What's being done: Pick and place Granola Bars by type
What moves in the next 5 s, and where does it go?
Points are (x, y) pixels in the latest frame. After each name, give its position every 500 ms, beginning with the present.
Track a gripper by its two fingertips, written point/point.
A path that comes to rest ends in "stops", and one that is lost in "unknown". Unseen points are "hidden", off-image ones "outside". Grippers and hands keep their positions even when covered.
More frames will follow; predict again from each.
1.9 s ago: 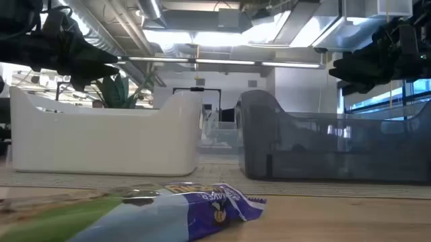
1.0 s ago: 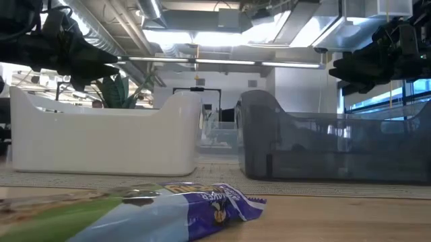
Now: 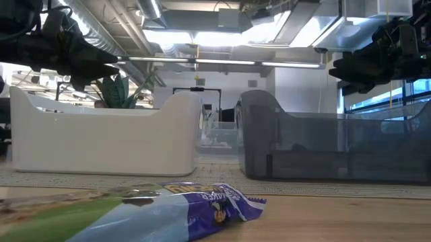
robot's left gripper: (119, 71)/(118, 61) (119, 71)/(118, 61) (121, 61)/(120, 50) (125, 53)/(129, 46) (148, 84)/(156, 78) (153, 107)/(163, 103) (150, 114)/(162, 108) (138, 122)/(147, 120) (138, 131)/(150, 127) (140, 136)/(153, 132) (136, 155)/(150, 155)

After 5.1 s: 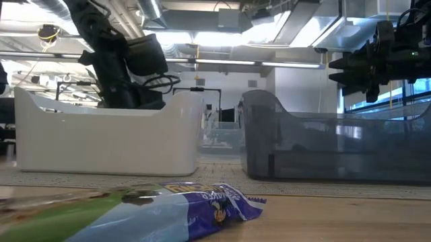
red and blue granola bar: hidden hidden (160, 97) (189, 51) (226, 95) (222, 132) (222, 133) (222, 149) (222, 153) stops
robot's left gripper: (138, 156)/(152, 156) (138, 157)/(147, 157) (147, 129)/(153, 126) (192, 54)/(195, 50) (218, 100)/(221, 97) (217, 135)/(219, 134) (216, 135)/(219, 134) (216, 135)/(219, 134) (222, 110)/(226, 106) (219, 44)/(222, 36) (187, 12)/outside
robot's right gripper: (327, 67)/(328, 78) (327, 67)/(328, 78) (327, 67)/(328, 77) (327, 67)/(328, 77) (327, 66)/(328, 78) (327, 67)/(328, 78) (327, 66)/(328, 78) (327, 66)/(328, 78) (329, 47)/(330, 58) (312, 92)/(318, 98) (302, 124)/(312, 130)

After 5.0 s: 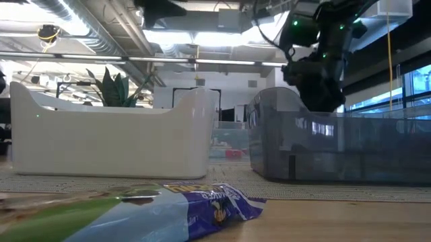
silver-green granola bar: hidden hidden hidden hidden hidden (306, 88) (328, 70) (341, 110) (353, 140) (357, 148) (361, 160)
robot's left gripper: (187, 12)/outside (174, 32)/(174, 19) (174, 33)/(175, 21) (174, 33)/(175, 21) (174, 33)/(175, 21) (173, 34)/(175, 23) (173, 34)/(175, 23) (169, 14)/outside outside outside (163, 3)/outside
robot's right gripper: (302, 124)/(312, 130) (302, 148)/(312, 151) (309, 164)/(316, 164) (312, 163)/(316, 163) (299, 141)/(302, 142) (298, 87)/(301, 89) (326, 66)/(325, 73) (334, 120)/(332, 124) (344, 148)/(342, 150) (350, 148)/(347, 150) (349, 147)/(346, 150)

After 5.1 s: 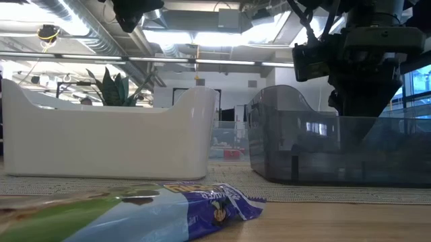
robot's left gripper: (163, 3)/outside (130, 32)/(128, 5) (31, 71)/(44, 58) outside outside outside outside outside outside outside/(3, 40) (134, 35)/(134, 25)
robot's right gripper: (349, 147)/(346, 150) (344, 124)/(340, 130) (323, 27)/(315, 45) outside/(308, 18) (313, 0)/(308, 20) stops

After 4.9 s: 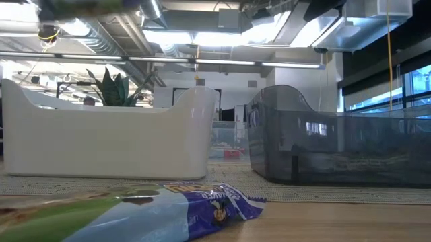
purple and green granola bar: (91, 6) (150, 106) hidden hidden hidden hidden hidden hidden hidden hidden hidden
orange and blue granola bar: hidden hidden hidden hidden hidden hidden hidden hidden hidden (350, 126) (327, 63)
robot's left gripper: (122, 13)/(123, 0) (158, 110)/(157, 106) (147, 152)/(146, 152) (145, 140)/(143, 137) (175, 57)/(173, 48) (174, 41)/(172, 33) (165, 46)/(162, 41) (165, 49)/(162, 44) (165, 51)/(164, 46) (165, 51)/(163, 46) (159, 51)/(159, 41)
robot's right gripper: (313, 1)/(307, 20) outside/(307, 20) outside/(307, 20) (325, 0)/(320, 23) (363, 45)/(375, 49) (380, 110)/(399, 109) (367, 145)/(388, 145) (362, 162)/(383, 160) (368, 166)/(380, 164) (354, 138)/(363, 139) (315, 46)/(314, 56)

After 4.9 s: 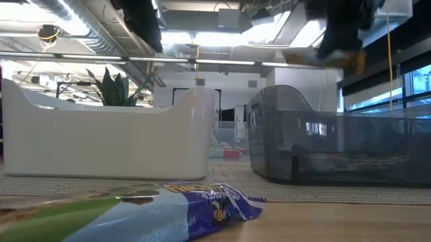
orange and blue granola bar: (325, 59) (339, 77) (349, 109) (360, 141) (362, 147) (363, 151) (363, 156) (364, 162) stops
robot's left gripper: (161, 51)/(160, 42) (154, 48)/(154, 35) (145, 41)/(145, 24) (144, 40)/(142, 23) (154, 42)/(152, 31) (160, 48)/(157, 39) (165, 54)/(163, 47) stops
robot's right gripper: (319, 60)/(320, 68) (336, 77)/(330, 85) (355, 140)/(348, 142) (364, 130)/(353, 137) (388, 103)/(415, 105) (415, 148)/outside (415, 164)/outside (419, 152)/outside (423, 172)/outside (414, 171)/outside (418, 170)/outside

